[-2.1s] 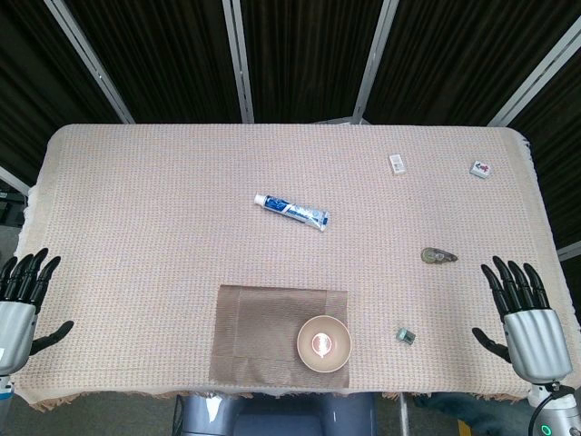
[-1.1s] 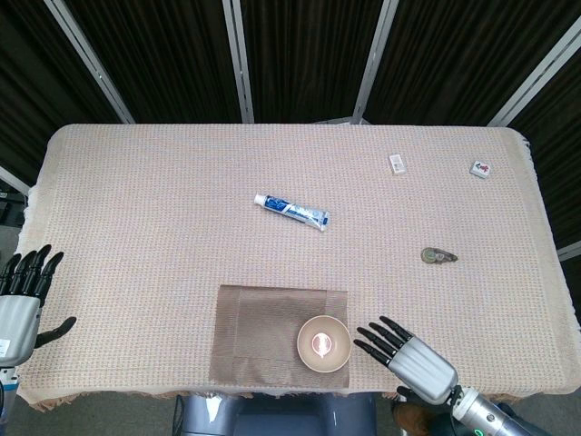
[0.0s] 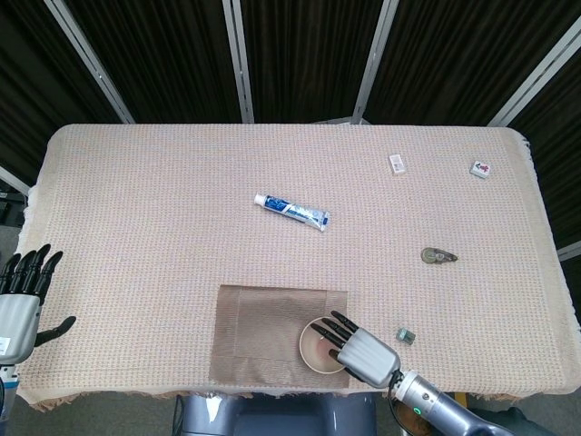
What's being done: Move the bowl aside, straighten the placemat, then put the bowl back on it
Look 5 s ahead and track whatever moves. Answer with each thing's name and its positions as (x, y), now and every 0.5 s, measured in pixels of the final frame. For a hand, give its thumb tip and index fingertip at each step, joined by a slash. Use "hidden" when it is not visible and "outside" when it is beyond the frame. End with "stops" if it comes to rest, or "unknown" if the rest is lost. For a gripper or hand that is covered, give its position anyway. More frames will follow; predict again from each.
beige bowl: (327, 345) (350, 291) (432, 230) (453, 224) (456, 227) stops
left robot hand: (74, 318)/(61, 253) (74, 318)/(61, 253) (76, 320)/(64, 254) (77, 320)/(66, 254) (78, 319)/(67, 254) (100, 329)/(98, 267) (159, 366)/(182, 332) (191, 378)/(210, 360) (206, 376)/(224, 362) (209, 376)/(225, 364) (212, 375)/(224, 366)
right robot hand: (340, 363)/(330, 352) (365, 318)/(361, 307) (434, 259)/(435, 246) (452, 249)/(455, 235) (444, 260)/(454, 205) (453, 275)/(464, 214) (462, 320)/(475, 254) (468, 323)/(479, 257) stops

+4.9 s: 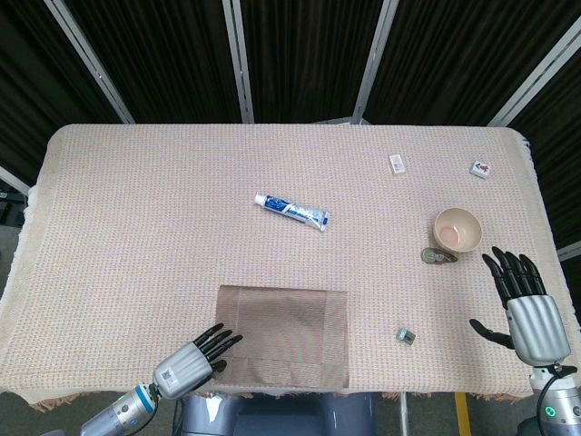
brown woven placemat: (281, 337) (281, 337) (283, 333) (284, 333) (273, 296) (257, 281) stops
left robot hand: (212, 375)/(224, 366) (215, 374)/(225, 367) (226, 358)/(233, 352) (242, 289)/(247, 282) (194, 237)/(198, 232) (165, 242)/(165, 202) (134, 266)/(127, 206) (101, 298)/(89, 231) (102, 300)/(89, 234) stops
right robot hand: (471, 322)/(483, 255) (471, 322)/(484, 255) (471, 322)/(484, 255) (472, 321)/(484, 255) (471, 320)/(482, 254) (469, 321)/(479, 256) (436, 338)/(425, 276) (384, 351)/(346, 303) (356, 351)/(312, 318) (345, 341)/(308, 312) (335, 336)/(301, 309)

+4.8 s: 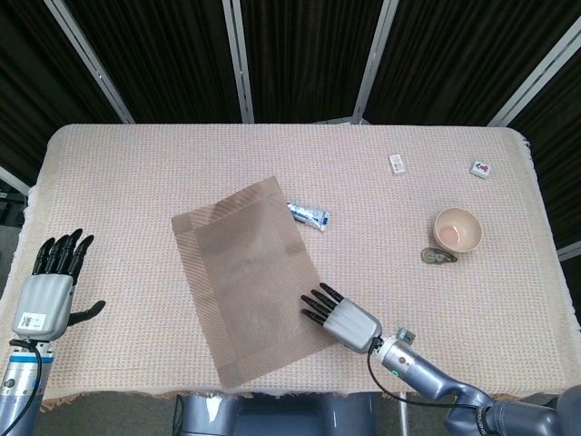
brown woven placemat: (257, 280) (256, 279) (254, 279) (253, 279) (256, 281) (270, 289) (310, 285) (335, 273) stops
left robot hand: (104, 302)/(93, 237) (101, 301)/(88, 235) (98, 300)/(84, 233) (97, 300)/(83, 233) (98, 300)/(84, 234) (99, 301)/(85, 234) (101, 302)/(88, 235) (100, 302)/(88, 236) (108, 304)/(101, 238) (155, 307)/(167, 259) (203, 299)/(226, 272)
right robot hand: (338, 338)/(303, 312) (332, 334)/(297, 305) (325, 330)/(290, 301) (320, 328)/(290, 303) (322, 331)/(301, 312) (341, 330)/(328, 317) (380, 299)/(369, 288) (407, 262)/(386, 236) (438, 241)/(409, 191) (471, 270)/(476, 212) (484, 302)/(506, 237)

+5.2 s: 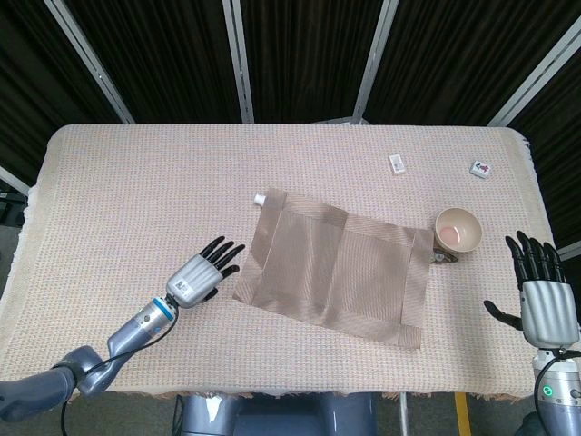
brown woven placemat: (334, 269) (336, 269) (338, 269) (341, 271) (330, 283) (313, 302) (293, 312) (282, 315) (276, 317) stops
left robot hand: (216, 291)/(238, 269) (234, 296)/(258, 276) (245, 296)/(261, 284) (253, 300)/(264, 291) (249, 320)/(258, 313) (239, 352)/(247, 348) (213, 356)/(221, 350) (196, 356)/(205, 349) (175, 369)/(213, 336) (153, 333)/(179, 284) (116, 284)/(109, 222)
right robot hand: (485, 302)/(507, 238) (487, 301)/(510, 235) (488, 301)/(512, 235) (486, 302)/(511, 236) (485, 304)/(511, 238) (483, 307)/(507, 242) (481, 310)/(505, 245) (480, 311)/(505, 245) (479, 312)/(502, 246) (472, 312)/(490, 245) (456, 292)/(457, 230)

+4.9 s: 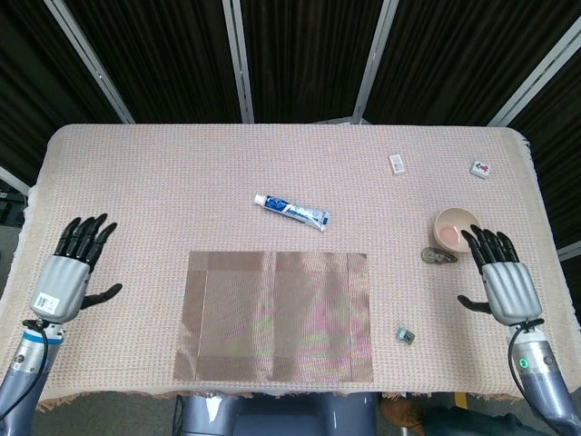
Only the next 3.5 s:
beige bowl: (458, 231) (458, 231) (458, 231) (450, 225) (416, 228) (327, 275) (271, 314) (271, 300)
left robot hand: (121, 286)/(115, 224) (95, 273)/(82, 211) (97, 275)/(85, 212) (99, 275)/(88, 212) (103, 277)/(93, 214) (104, 278)/(92, 214) (98, 278)/(83, 213) (99, 279)/(85, 214)
right robot hand: (459, 298)/(462, 232) (444, 267)/(438, 223) (448, 262)/(444, 229) (448, 253)/(447, 234) (422, 255)/(420, 243) (348, 295)/(337, 282) (290, 328)/(279, 318) (290, 317)/(277, 306)

